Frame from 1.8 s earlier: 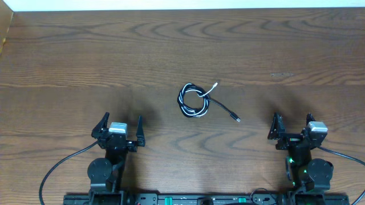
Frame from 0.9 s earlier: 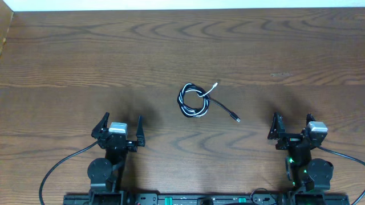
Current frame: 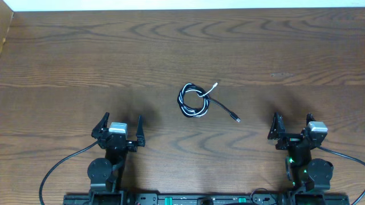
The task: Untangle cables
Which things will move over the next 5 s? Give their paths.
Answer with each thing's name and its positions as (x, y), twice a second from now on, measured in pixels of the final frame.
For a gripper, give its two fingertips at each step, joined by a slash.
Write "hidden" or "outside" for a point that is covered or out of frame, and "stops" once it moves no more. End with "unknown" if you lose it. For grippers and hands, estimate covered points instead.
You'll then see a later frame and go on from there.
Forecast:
robot's left gripper: (109, 114)/(140, 118) (109, 114)/(140, 118) (109, 114)/(140, 118) (109, 114)/(140, 118) (112, 113)/(143, 118) (118, 107)/(148, 115) (122, 94)/(150, 100) (131, 91)/(157, 93) (165, 81)/(183, 83) (175, 83)/(190, 86) (181, 85)/(192, 88)
robot's right gripper: (276, 113)/(306, 114) (276, 113)/(306, 114) (276, 113)/(306, 114) (276, 113)/(306, 114) (276, 113)/(306, 114) (265, 117)/(294, 113) (263, 108)/(291, 103) (257, 88)/(284, 85) (252, 90)/(275, 89) (252, 92)/(274, 91) (252, 93)/(274, 92)

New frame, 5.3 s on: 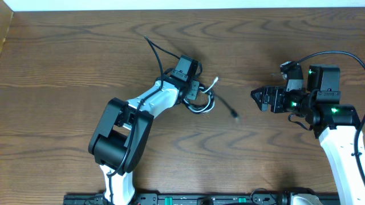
black cable: (203, 99) (208, 100) (216, 92) (216, 95) (220, 100) (224, 106) (224, 106) (224, 106) (224, 106) (225, 106) (223, 103)
white cable: (200, 97) (204, 98) (213, 92) (214, 95) (218, 99) (222, 103) stops
robot's left gripper: (187, 87)/(188, 87) (192, 85)/(193, 85) (199, 80)/(201, 80) (203, 82)/(204, 82) (206, 83)/(207, 83) (194, 70)/(194, 70) (199, 88)/(202, 88) (199, 95)/(206, 95) (193, 98)/(201, 96) (194, 103)/(202, 101) (202, 101)/(203, 101)
robot's right gripper: (252, 93)/(274, 92) (247, 88)/(267, 86) (229, 85)/(242, 86) (224, 95)/(235, 98) (225, 102)/(240, 108) (241, 110)/(258, 116) (241, 97)/(261, 102) (250, 96)/(270, 102) (250, 97)/(271, 104) stops

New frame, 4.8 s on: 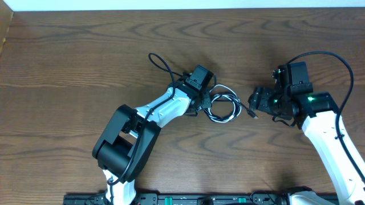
black cable: (225, 107) (219, 96) (215, 91) (217, 84) (213, 88) (197, 93) (197, 93) (197, 93) (196, 88) (205, 81) (213, 82)
white cable: (223, 105) (220, 99) (218, 95) (217, 89) (215, 93) (193, 96) (193, 96) (193, 96) (192, 92) (202, 85) (211, 86)
robot's left gripper: (201, 103)/(202, 103) (212, 85)/(213, 85) (214, 80)/(215, 80) (215, 71)/(216, 71) (187, 57)/(188, 57) (186, 76)/(187, 76) (182, 78)/(192, 77) (171, 83)/(181, 83) (176, 83)/(177, 83) (186, 73)/(187, 73) (196, 72)/(197, 72)
robot's right gripper: (250, 99)/(271, 106) (241, 96)/(264, 102) (224, 91)/(243, 96) (211, 84)/(227, 88) (226, 96)/(243, 104) (229, 100)/(247, 107) (229, 102)/(248, 108) (229, 102)/(248, 108) (229, 102)/(247, 107) (226, 87)/(243, 89) (219, 82)/(234, 82)

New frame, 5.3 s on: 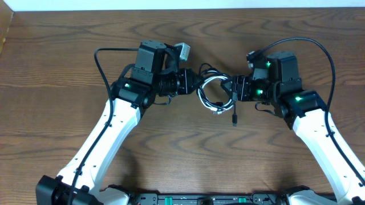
black cable: (218, 89) (239, 102) (239, 107) (238, 107) (238, 107) (238, 107) (238, 107) (238, 106) (237, 109) (235, 116) (222, 104)
white cable: (216, 93) (236, 101) (238, 110) (238, 110) (238, 110) (238, 110) (238, 110) (237, 109) (235, 111) (232, 117) (221, 105)
robot's left gripper: (202, 81)/(203, 81) (215, 82)/(215, 82) (209, 81)/(210, 81) (205, 81)/(219, 81) (215, 95)/(228, 98) (211, 92)/(224, 95) (214, 91)/(226, 95) (214, 93)/(225, 97) (215, 99)/(220, 100) (216, 105)/(217, 105) (216, 84)/(217, 84)
robot's right gripper: (223, 85)/(237, 85) (242, 100)/(258, 104) (248, 102)/(264, 107) (245, 104)/(263, 109) (248, 103)/(266, 109) (249, 105)/(267, 111) (249, 106)/(267, 112) (249, 106)/(267, 112) (249, 105)/(267, 111) (237, 99)/(254, 103) (220, 87)/(232, 91)

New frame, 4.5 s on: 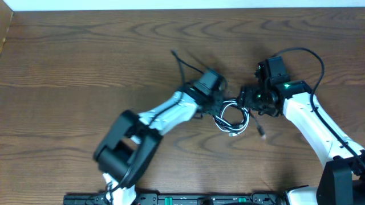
black cable: (235, 116) (222, 104) (209, 91) (213, 91) (216, 93) (221, 99) (225, 105) (227, 109) (228, 108) (226, 97) (225, 88)
white cable: (232, 117) (221, 105) (210, 93) (215, 94) (220, 96) (228, 100) (233, 104) (234, 106) (234, 107) (230, 97) (226, 90)
robot's left gripper: (216, 105)/(217, 105) (216, 84)/(217, 84) (215, 73)/(216, 73) (216, 73)/(217, 73) (214, 71)/(215, 71) (199, 87)/(200, 87) (201, 100)/(206, 100) (203, 107)/(215, 106) (212, 108)/(219, 109) (210, 103)/(211, 103) (210, 86)/(211, 86)
robot's right gripper: (237, 99)/(254, 103) (220, 87)/(232, 91) (219, 85)/(229, 91) (207, 78)/(214, 84) (218, 93)/(218, 93) (260, 99)/(260, 99) (258, 101)/(260, 102) (253, 98)/(266, 105) (253, 98)/(266, 105) (242, 87)/(255, 92) (226, 73)/(235, 77)

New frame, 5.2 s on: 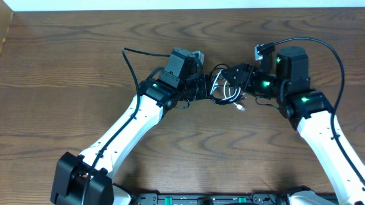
black cable: (225, 87) (224, 88) (222, 88) (220, 89) (220, 91) (217, 96) (235, 92) (240, 85) (248, 86) (252, 88) (240, 99)
white cable: (226, 89) (226, 89) (226, 88) (226, 87) (226, 88) (226, 94) (240, 84) (244, 88) (247, 96) (248, 102) (238, 111)
robot's left gripper: (210, 86)/(211, 86) (210, 86)/(211, 86) (210, 86)/(211, 86) (208, 88)/(209, 88) (208, 88)/(209, 88) (215, 90)/(217, 90) (216, 92)/(219, 91) (204, 90)/(216, 88) (212, 82)/(228, 82) (218, 81)/(234, 84) (210, 80)/(226, 83)
robot's right gripper: (222, 73)/(231, 77) (213, 76)/(213, 76) (238, 81)/(238, 81) (284, 68)/(284, 68) (251, 76)/(260, 82) (226, 82)/(226, 82) (237, 62)/(237, 62) (239, 76)/(239, 76) (245, 96)/(245, 96) (247, 106)/(254, 108) (248, 106)/(261, 109)

